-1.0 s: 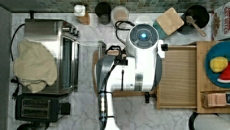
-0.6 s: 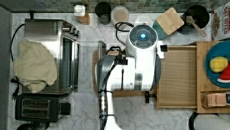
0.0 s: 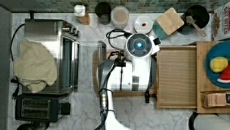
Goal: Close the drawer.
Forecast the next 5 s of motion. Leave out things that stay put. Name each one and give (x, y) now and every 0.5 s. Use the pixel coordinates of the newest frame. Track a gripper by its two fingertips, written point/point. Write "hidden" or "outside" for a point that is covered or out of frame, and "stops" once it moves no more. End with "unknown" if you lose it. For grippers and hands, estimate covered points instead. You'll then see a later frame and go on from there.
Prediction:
wooden drawer with black handle: (176, 77) (177, 77) (177, 77) (177, 77) (182, 77) (192, 77) (203, 77) (209, 77) (213, 76) stops
gripper: (135, 60)/(132, 59) (135, 62)/(132, 61) (137, 68)/(134, 68) (141, 76)/(138, 76) (147, 75)/(145, 75) (155, 75)/(152, 76) (173, 76)/(170, 76) (182, 77)/(179, 77) (184, 76)/(181, 76) stops

